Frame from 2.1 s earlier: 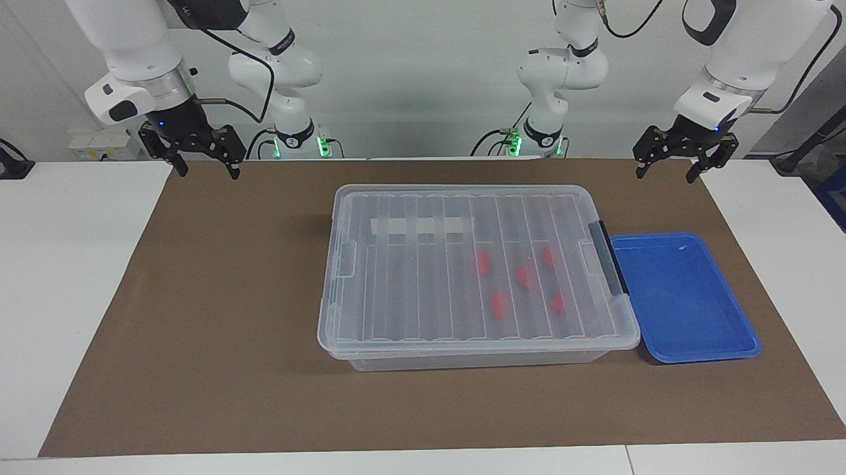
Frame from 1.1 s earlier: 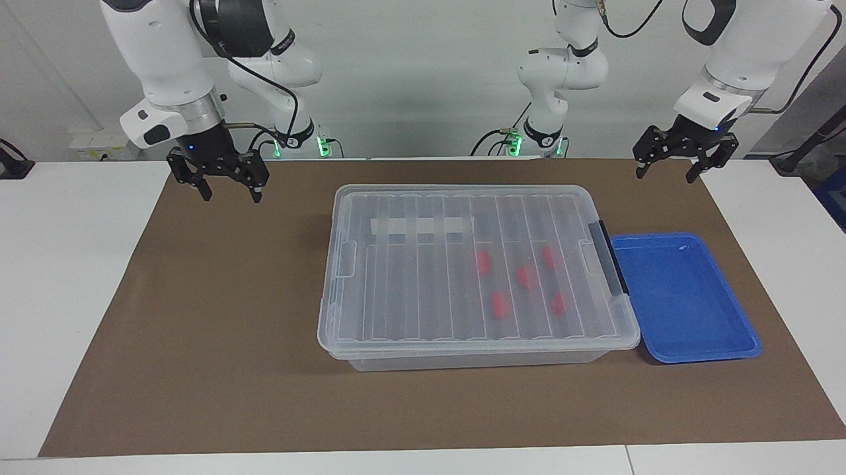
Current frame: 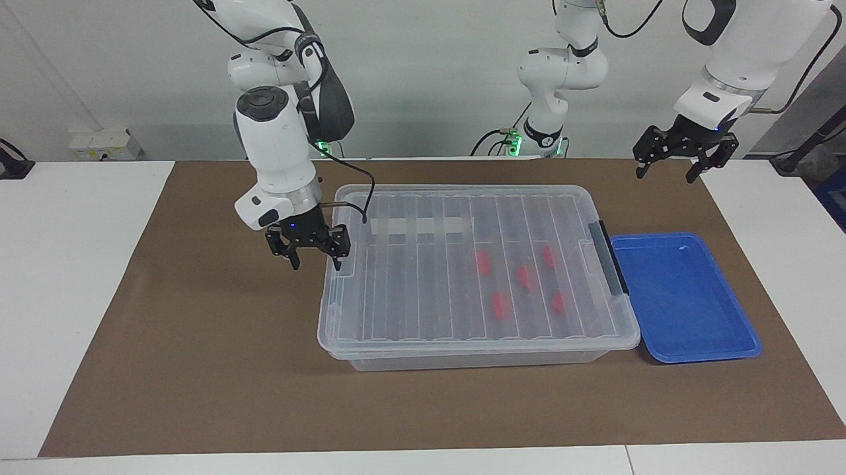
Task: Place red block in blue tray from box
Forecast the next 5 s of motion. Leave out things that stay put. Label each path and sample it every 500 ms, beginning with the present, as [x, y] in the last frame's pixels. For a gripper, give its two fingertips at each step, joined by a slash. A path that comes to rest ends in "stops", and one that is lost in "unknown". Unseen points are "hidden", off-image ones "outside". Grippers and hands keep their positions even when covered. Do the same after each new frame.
clear plastic lid: [468, 265] [468, 265] [446, 265] [405, 265] [375, 265] [357, 265] stops
robot's left gripper: [643, 175]/[689, 179] [643, 175]/[689, 179] [643, 175]/[690, 178] [649, 175]/[695, 177] [692, 192]/[730, 184] [635, 227]/[668, 213] [560, 272]/[593, 257] [534, 285]/[564, 270] [519, 286]/[547, 271] [512, 284]/[540, 270] [511, 286]/[532, 277]
robot's right gripper: [299, 266]/[337, 267] [304, 265]/[341, 266] [282, 259]/[316, 260] [234, 260]/[269, 259] [200, 262]/[236, 258] [188, 263]/[225, 257] [185, 258]/[226, 253] [194, 229]/[237, 228] [207, 204]/[253, 206] [196, 189]/[244, 191] [194, 179]/[242, 182]

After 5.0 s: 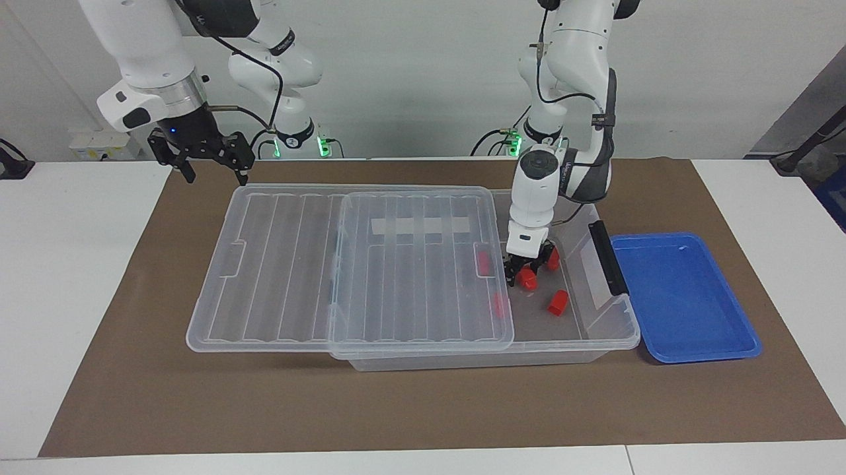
clear plastic lid: [354, 265] [354, 265] [354, 265] [354, 265] [354, 265] [354, 265] [354, 265] [354, 265] [355, 265] [371, 265] [408, 265]
red block: [526, 277] [529, 278] [534, 278] [569, 267] [648, 246] [723, 238] [711, 270] [687, 288] [675, 294] stops
robot's left gripper: [512, 286]/[532, 277] [518, 288]/[540, 280] [525, 288]/[537, 284] [551, 282]/[564, 276] [633, 247]/[647, 241] [725, 237]/[740, 235] [698, 275]/[712, 273] [677, 295]/[690, 293] [669, 299]/[680, 297] stops
robot's right gripper: [194, 179]/[242, 182] [195, 179]/[243, 181] [195, 179]/[244, 182] [196, 180]/[244, 183] [195, 181]/[242, 184] [187, 205]/[207, 207] [182, 232]/[182, 232] [180, 248]/[181, 248] [190, 259]/[191, 259] [222, 260]/[223, 260] [267, 257]/[267, 257]

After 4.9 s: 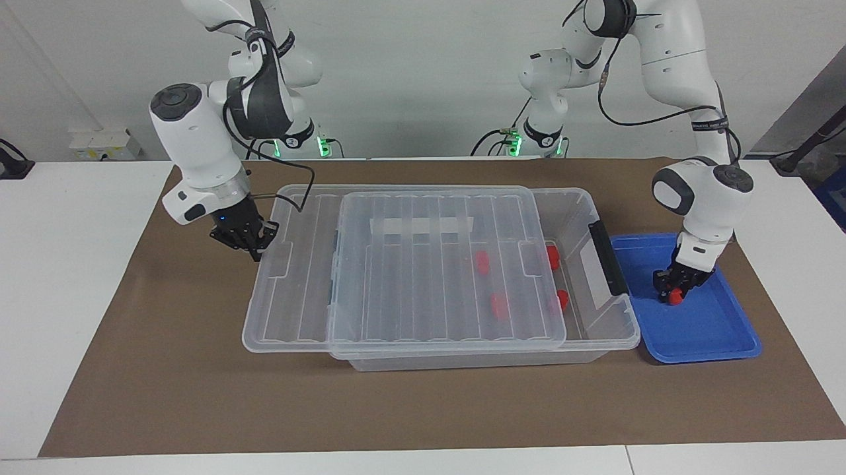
clear plastic lid: [403, 265] [425, 265] [449, 265] [461, 265] stops
robot's left gripper: [667, 300]/[681, 297] [659, 300]/[686, 294] [665, 279]/[691, 275] [691, 222]/[722, 218] [690, 194]/[728, 192] [666, 198]/[706, 198] [648, 200]/[690, 202] [650, 199]/[693, 201] [668, 176]/[710, 176] [680, 172]/[722, 172] [665, 165]/[713, 167]
robot's right gripper: [257, 258]/[258, 258] [295, 251]/[296, 251] [316, 245]/[316, 245] [321, 243]/[321, 243] [323, 243]/[323, 243] [323, 243]/[323, 243] [300, 230]/[300, 230] [249, 219]/[263, 220] [205, 196]/[250, 198] [186, 176]/[235, 180] [186, 170]/[233, 175]

